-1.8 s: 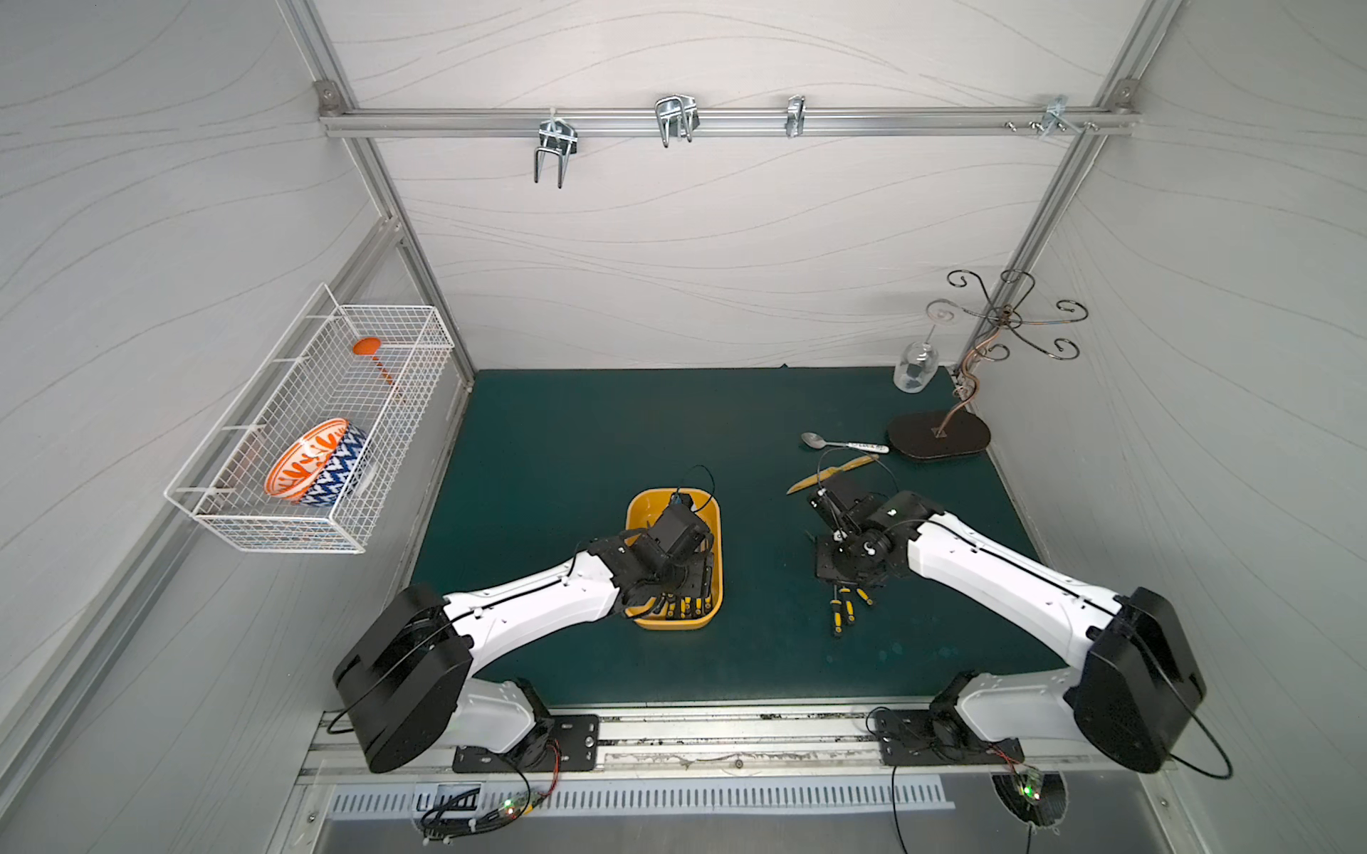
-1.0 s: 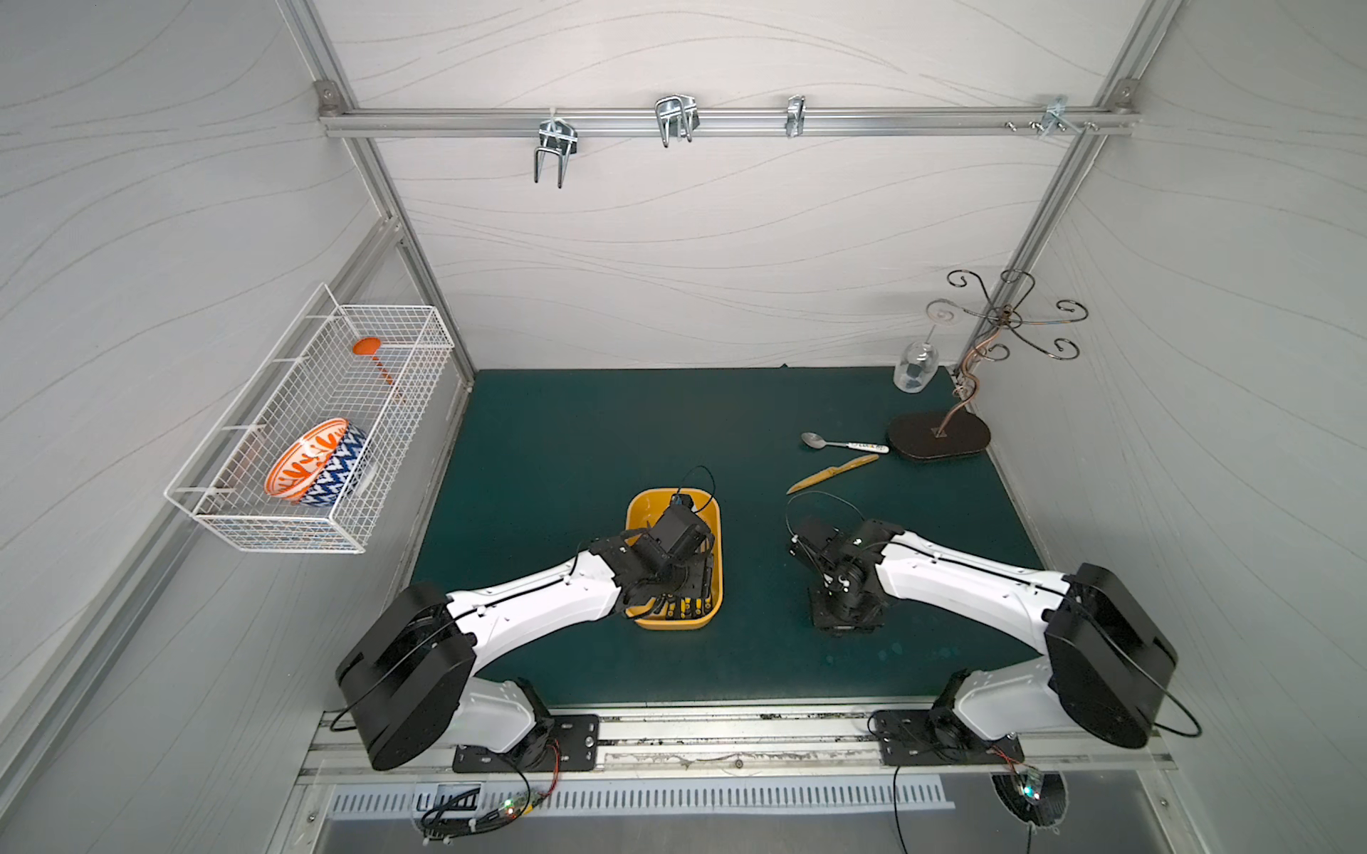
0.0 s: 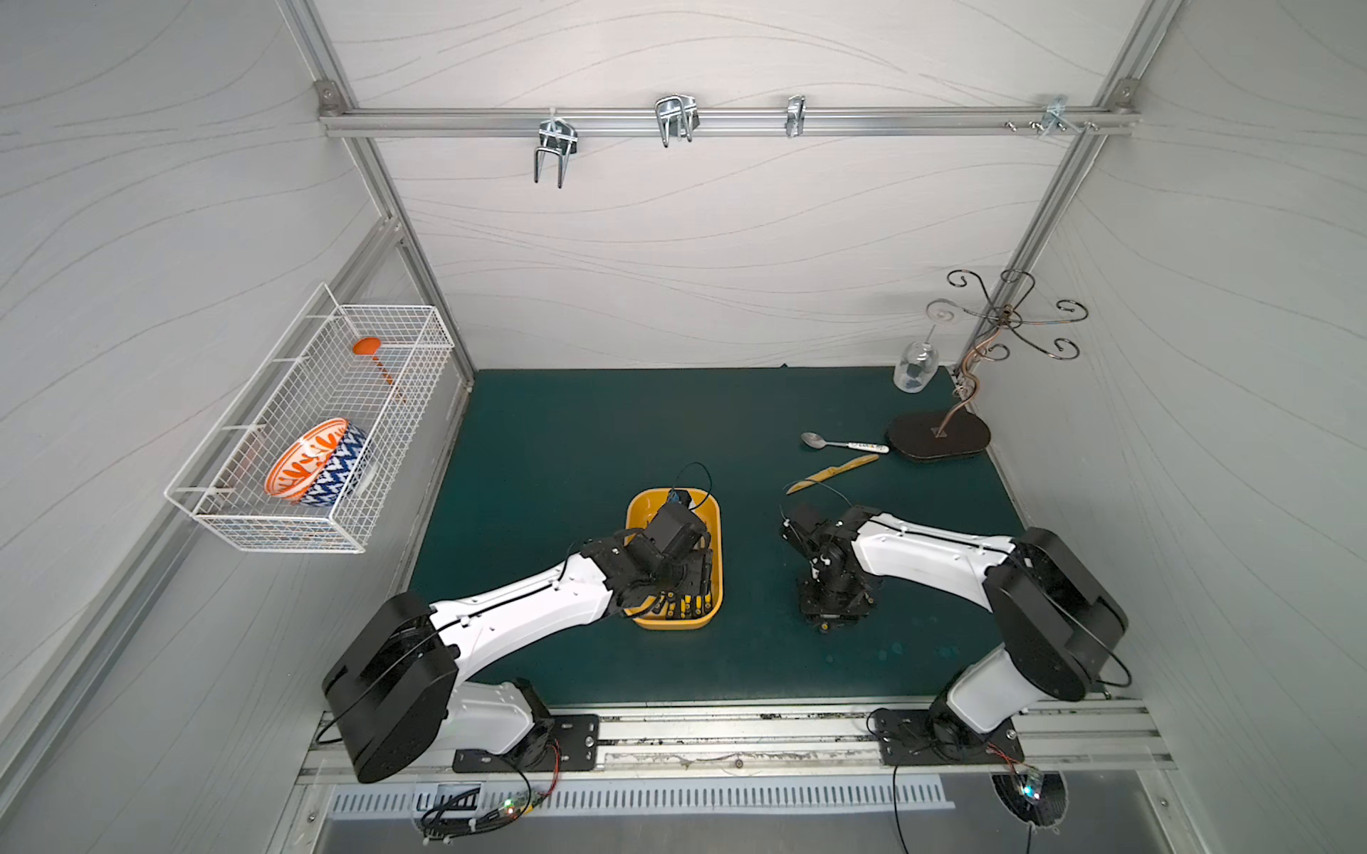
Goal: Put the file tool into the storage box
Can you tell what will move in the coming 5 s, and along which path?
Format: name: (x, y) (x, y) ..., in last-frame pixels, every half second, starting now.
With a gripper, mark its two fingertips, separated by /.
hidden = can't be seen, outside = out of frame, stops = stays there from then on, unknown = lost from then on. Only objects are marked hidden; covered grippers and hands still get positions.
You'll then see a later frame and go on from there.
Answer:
file with yellow-black handle: (824, 583) (822, 581) (822, 581) (815, 576) (797, 565) (782, 552) (760, 543) (733, 536) (715, 534) (707, 554) (705, 569)
left gripper: (690, 594)/(707, 591) (690, 594)/(707, 591) (691, 594)/(707, 591) (693, 594)/(708, 591) (698, 593)/(712, 583) (707, 592)/(717, 568) (714, 585)/(721, 555) (719, 578)/(724, 552) (717, 575)/(720, 558) (707, 588)/(710, 577) (705, 595)/(712, 579)
right gripper: (812, 617)/(833, 621) (812, 613)/(829, 617) (812, 613)/(829, 617) (806, 608)/(821, 612) (791, 599)/(803, 599) (778, 592)/(786, 584) (760, 591)/(765, 579) (736, 586)/(741, 573) (722, 588)/(725, 567) (731, 593)/(732, 568) (783, 596)/(788, 579)

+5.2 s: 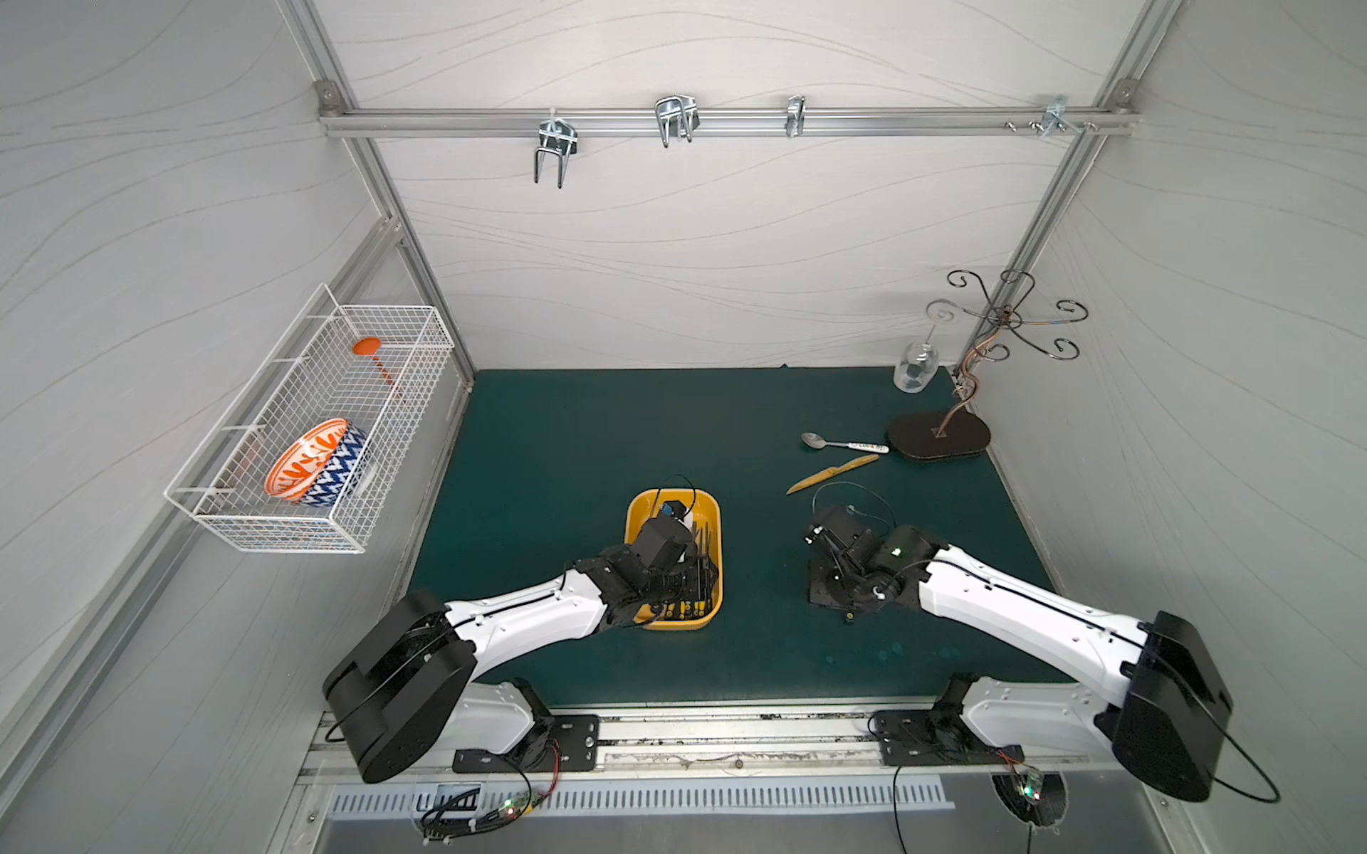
file with yellow-black handle: (842, 576) (842, 576) (837, 574) (760, 566) (718, 562) (700, 567) stops
file with yellow-black handle: (842, 566) (842, 566) (850, 566) hidden hidden hidden (850, 566) (850, 566) (850, 566) (825, 568) (753, 570)
right gripper: (812, 598)/(820, 585) (842, 611)/(861, 617) (839, 608)/(854, 613) (767, 613)/(771, 600) (725, 609)/(729, 597) (715, 610)/(718, 593) (749, 589)/(751, 571) (809, 573)/(823, 569) (850, 579)/(872, 586) (822, 595)/(835, 594) (755, 599)/(762, 590)

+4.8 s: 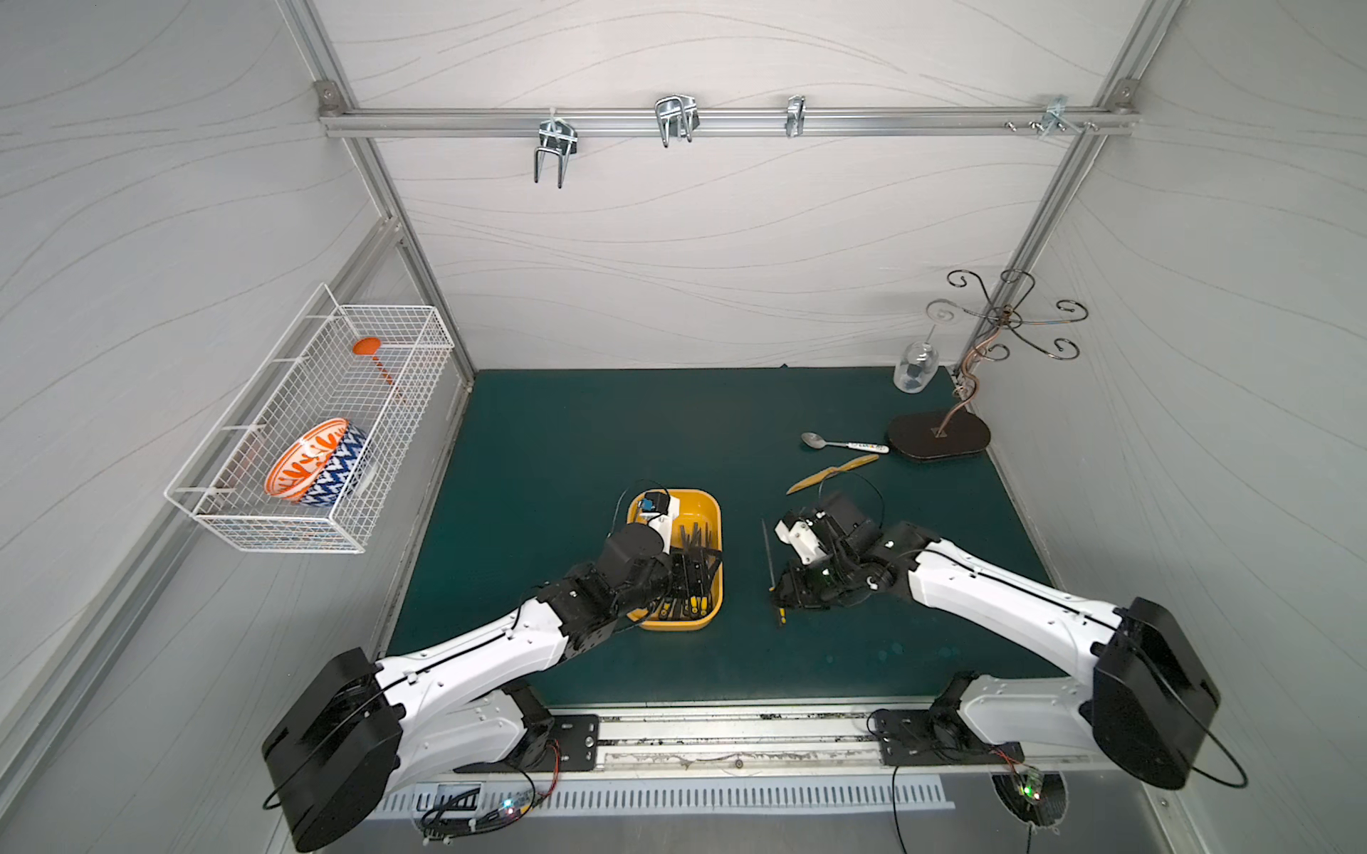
file with yellow-black handle: (773, 572) (713, 566) (699, 566) stops
left gripper: (711, 585)/(720, 557) (711, 583)/(718, 559) (697, 585)/(702, 571) (692, 600)/(704, 588) (675, 567)/(681, 533) (500, 525)/(531, 526) (504, 516)/(579, 508) stops
right gripper: (775, 602)/(784, 594) (713, 592)/(720, 582) (701, 589)/(708, 577) (723, 593)/(725, 574) (775, 558)/(781, 544) (893, 532)/(917, 534) (891, 505)/(926, 511) (863, 502)/(899, 510) stops

